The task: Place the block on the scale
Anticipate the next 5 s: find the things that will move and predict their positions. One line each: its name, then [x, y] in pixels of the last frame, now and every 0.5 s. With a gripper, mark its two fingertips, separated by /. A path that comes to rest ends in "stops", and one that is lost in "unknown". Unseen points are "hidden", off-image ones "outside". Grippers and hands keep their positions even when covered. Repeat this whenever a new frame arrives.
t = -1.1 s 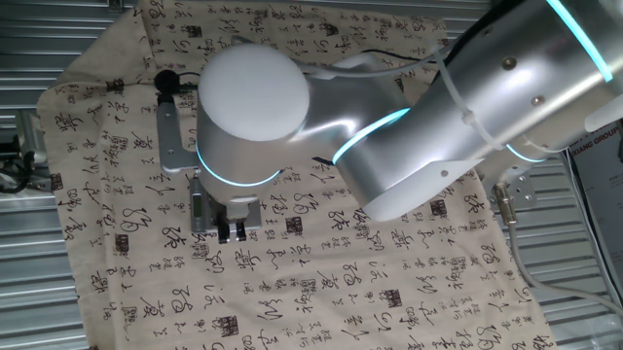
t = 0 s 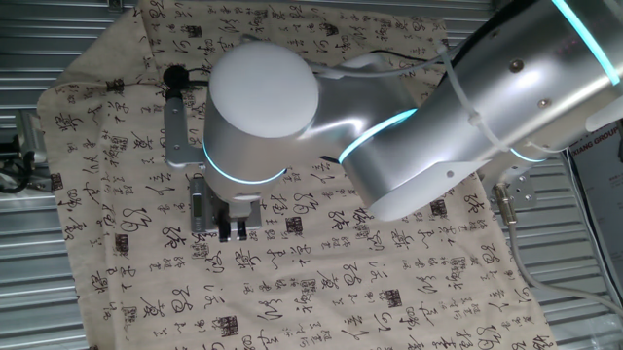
small wooden block: [220, 221] [219, 217] [221, 212] [223, 207] stops
gripper: [225, 227]/[224, 218] [225, 226]/[224, 217] [227, 218]/[226, 210] [228, 213]/[227, 204] [229, 207]/[227, 198] stops

